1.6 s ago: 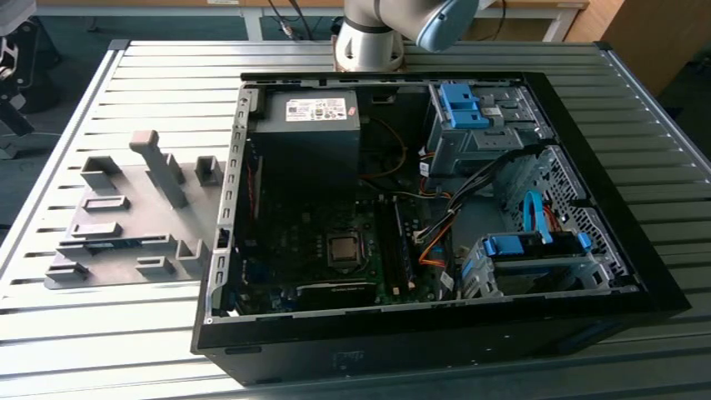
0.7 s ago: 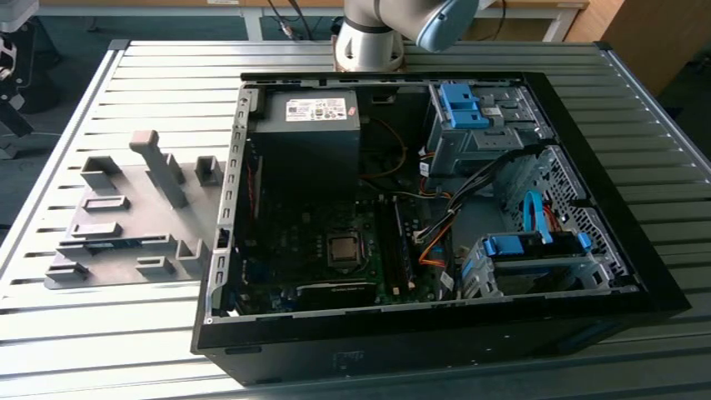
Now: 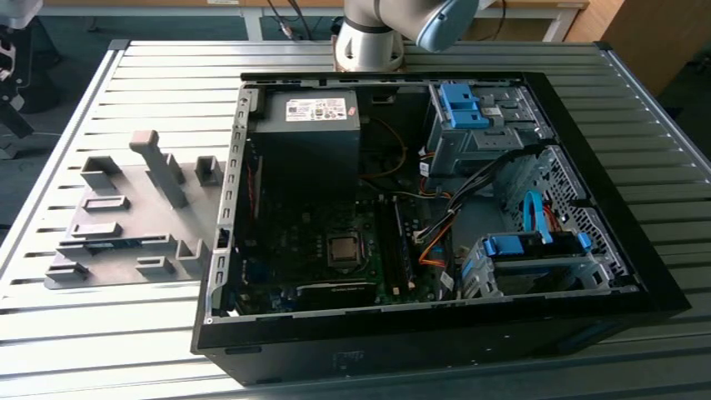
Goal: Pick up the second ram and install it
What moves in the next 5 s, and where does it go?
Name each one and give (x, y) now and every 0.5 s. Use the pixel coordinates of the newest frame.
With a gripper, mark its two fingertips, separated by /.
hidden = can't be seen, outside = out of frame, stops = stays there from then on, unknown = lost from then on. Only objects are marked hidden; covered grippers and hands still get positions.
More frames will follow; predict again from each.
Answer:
gripper: (19, 145)/(19, 145) (20, 146)/(19, 147) (21, 149)/(21, 149) (23, 152)/(23, 152) (25, 155)/(24, 155) (26, 158)/(26, 158) (26, 159)/(26, 159) (28, 162)/(28, 163) (35, 163)/(28, 174) (39, 172)/(32, 183) (45, 175)/(34, 192)

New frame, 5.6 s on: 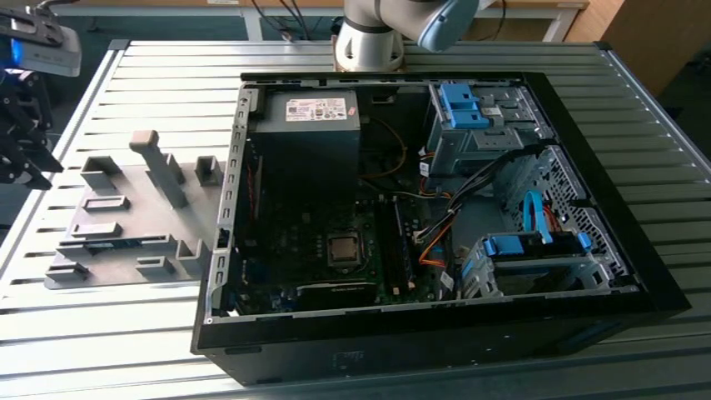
gripper: (50, 181)/(39, 198) (55, 188)/(45, 204) (57, 192)/(47, 209) (57, 193)/(47, 209) (62, 194)/(49, 216) (67, 198)/(54, 220) (71, 203)/(59, 225) (75, 209)/(63, 230) (78, 213)/(66, 235) (79, 214)/(68, 236) (81, 217)/(71, 238)

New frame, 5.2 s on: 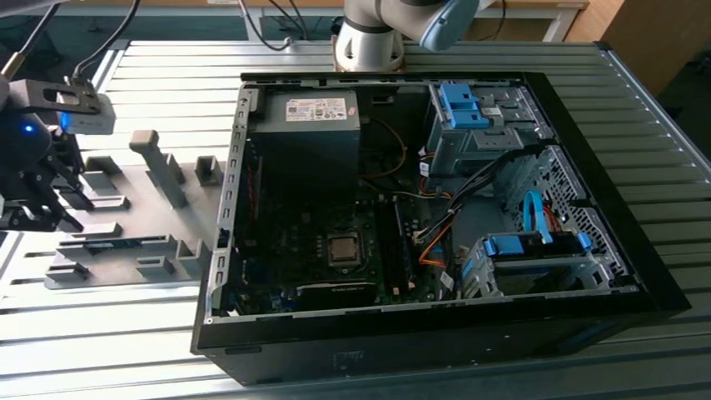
gripper: (82, 218)/(72, 239) (86, 221)/(76, 243) (89, 224)/(80, 245) (93, 227)/(84, 247) (95, 229)/(87, 250) (98, 231)/(90, 252) (99, 232)/(91, 253) (100, 233)/(92, 254) (102, 236)/(95, 256) (105, 238)/(98, 258) (108, 241)/(101, 261)

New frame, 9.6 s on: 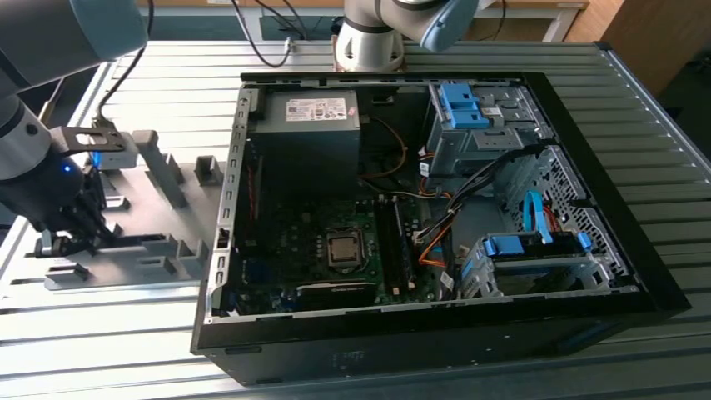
green RAM stick: (109, 241) (106, 238) (103, 235) (99, 231) (96, 226) (92, 221) (88, 216) (86, 213) stops
gripper: (105, 250)/(105, 253) (103, 248)/(102, 251) (98, 244)/(98, 247) (94, 240)/(93, 243) (89, 236)/(88, 239) (84, 231)/(83, 234) (78, 226)/(77, 229) (73, 222)/(72, 225) stops

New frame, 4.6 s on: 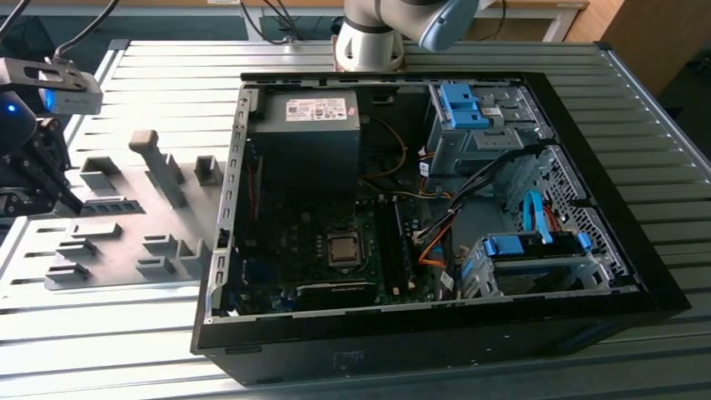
green RAM stick: (83, 209) (83, 208) (82, 207) (81, 206) (80, 206) (79, 205) (78, 203) (76, 201) (71, 196) (66, 191) (61, 186)
gripper: (71, 220)/(70, 223) (70, 219)/(69, 222) (69, 219)/(68, 222) (68, 217)/(67, 220) (68, 216)/(66, 219) (67, 216)/(65, 219) (65, 214)/(64, 217) (63, 212)/(61, 215) (59, 208)/(57, 211) (53, 203)/(51, 206) (47, 198)/(46, 201)

